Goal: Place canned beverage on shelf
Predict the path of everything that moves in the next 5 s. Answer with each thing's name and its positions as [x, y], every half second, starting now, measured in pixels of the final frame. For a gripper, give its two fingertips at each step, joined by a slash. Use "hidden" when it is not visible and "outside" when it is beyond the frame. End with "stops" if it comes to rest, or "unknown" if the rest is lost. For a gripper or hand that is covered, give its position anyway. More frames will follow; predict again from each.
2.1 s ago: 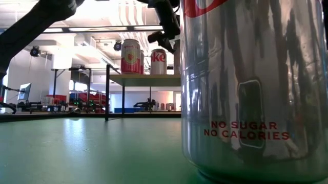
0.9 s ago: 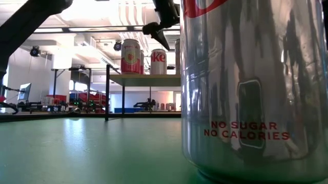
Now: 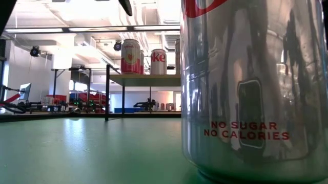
silver Diet Coke can: [255, 66] [255, 66] [255, 66] [255, 66] [255, 66] [228, 71] [200, 78] [187, 82] [182, 82] [175, 89] [172, 95]
robot's left gripper: [135, 18]/outside [148, 14]/outside outside outside [199, 33]/outside [205, 50]/outside [180, 67]/[213, 59] [182, 80]/[204, 74] [174, 77]/[194, 76] [165, 83]/[186, 82] [162, 88]/[185, 86]

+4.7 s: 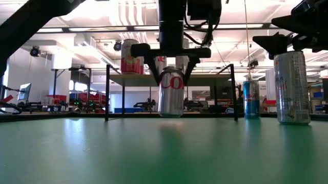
robot's left gripper: [162, 85]/[185, 84] [162, 90]/[185, 89] [157, 92]/[187, 90] [167, 62]/[202, 53] [148, 6]/outside [104, 37]/[123, 21] [100, 59]/[105, 41] [95, 72]/[99, 60] [97, 71]/[102, 58] [105, 60]/[110, 44] [125, 31]/[133, 9]
robot's right gripper: [272, 28]/[254, 43] [272, 28]/[254, 43] [272, 28]/[254, 43] [272, 28]/[254, 43] [272, 28]/[254, 43] [272, 30]/[254, 45] [272, 31]/[254, 45] [272, 31]/[254, 45] [272, 31]/[254, 45] [275, 26]/[255, 44] [273, 20]/[255, 35]

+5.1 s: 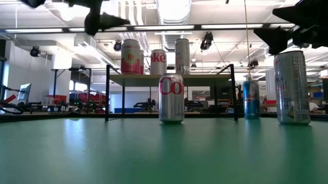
robot's left gripper: [131, 22]/outside [110, 14]/outside [87, 29]/[81, 1] [72, 20]/outside [59, 16]/outside [59, 16]/outside stops
robot's right gripper: [273, 18]/[254, 35] [269, 21]/[253, 37] [268, 21]/[252, 39] [264, 22]/[251, 41] [260, 26]/[250, 45] [254, 32]/[250, 48] [250, 47]/[260, 60] [240, 49]/[259, 54] [240, 54]/[263, 56] [237, 67]/[263, 66] [238, 77]/[263, 78]

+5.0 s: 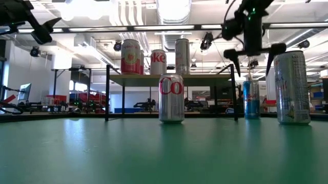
blue Red Bull can: [252, 100] [252, 100] [252, 100] [252, 100] [250, 82] [249, 60] [241, 44] [227, 47] [213, 50] [209, 52] [210, 53]
robot's right gripper: [238, 77]/[263, 78] [233, 90]/[257, 90] [238, 90]/[262, 90] [242, 92]/[256, 92] [246, 77]/[260, 77] [245, 49]/[259, 50] [236, 31]/[249, 35] [224, 26]/[236, 31] [209, 40]/[219, 43] [206, 42]/[215, 46] [208, 44]/[215, 47]

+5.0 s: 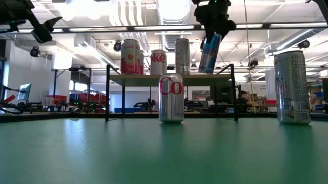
robot's right gripper: [208, 44]/[215, 47] [210, 46]/[216, 49] [210, 47]/[217, 50] [208, 47]/[215, 50] [207, 47]/[219, 51] [203, 40]/[221, 41] [206, 45]/[224, 47] [204, 47]/[221, 50] [202, 55]/[218, 56] stops

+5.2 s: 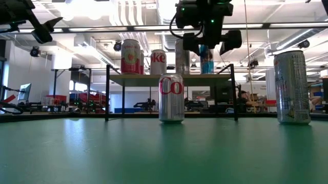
robot's right gripper: [200, 56]/[220, 56] [198, 58]/[218, 57] [205, 58]/[226, 57] [204, 58]/[224, 58] [201, 60]/[221, 59] [199, 66]/[218, 65] [202, 66]/[214, 65] [201, 65]/[213, 65] [200, 65]/[212, 65] [199, 63]/[212, 62] [199, 62]/[213, 60]

